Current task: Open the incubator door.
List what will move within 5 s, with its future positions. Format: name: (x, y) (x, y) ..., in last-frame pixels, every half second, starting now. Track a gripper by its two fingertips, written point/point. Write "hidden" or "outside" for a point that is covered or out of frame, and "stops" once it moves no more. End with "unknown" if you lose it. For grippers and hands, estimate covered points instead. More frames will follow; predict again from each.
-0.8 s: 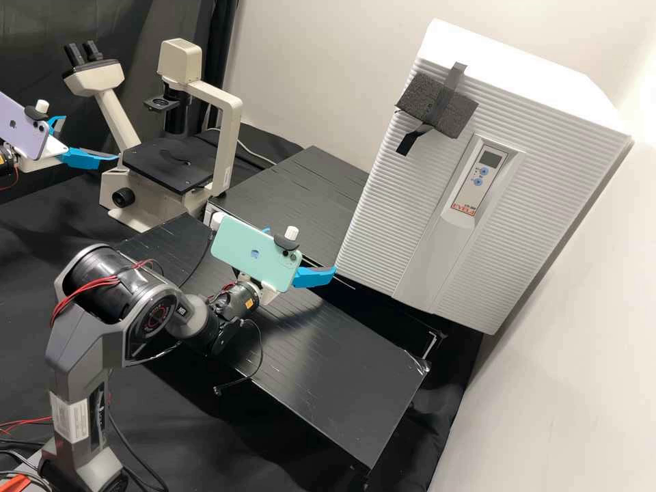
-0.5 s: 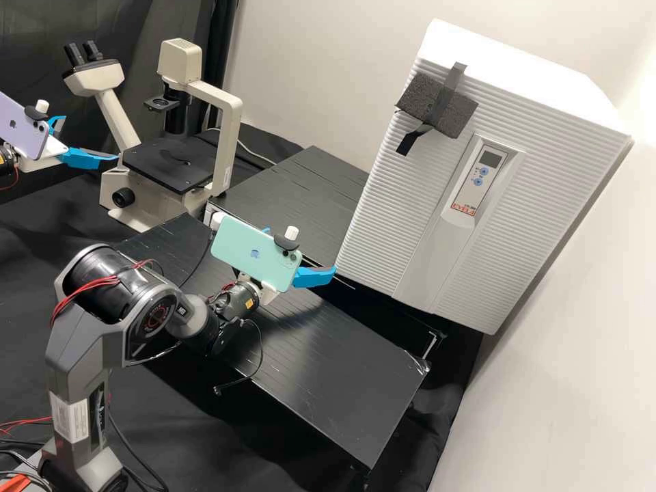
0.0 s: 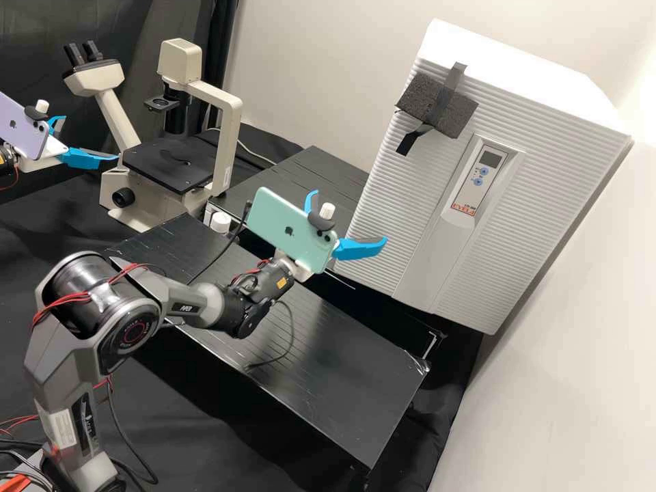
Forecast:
white ribbed incubator door: (472, 198) (472, 198) (472, 198) (472, 198) (472, 198) (472, 198) (473, 200) (475, 206) (478, 215) (490, 231) (508, 253)
robot's right gripper: (382, 244)/(314, 197) (423, 220)/(356, 168) (420, 206)/(378, 173) (420, 207)/(378, 173) (420, 207)/(377, 174) (419, 208)/(376, 175) (421, 215)/(377, 182) (428, 248)/(355, 190) (431, 282)/(367, 209) (438, 352)/(401, 253) (420, 339)/(386, 234)

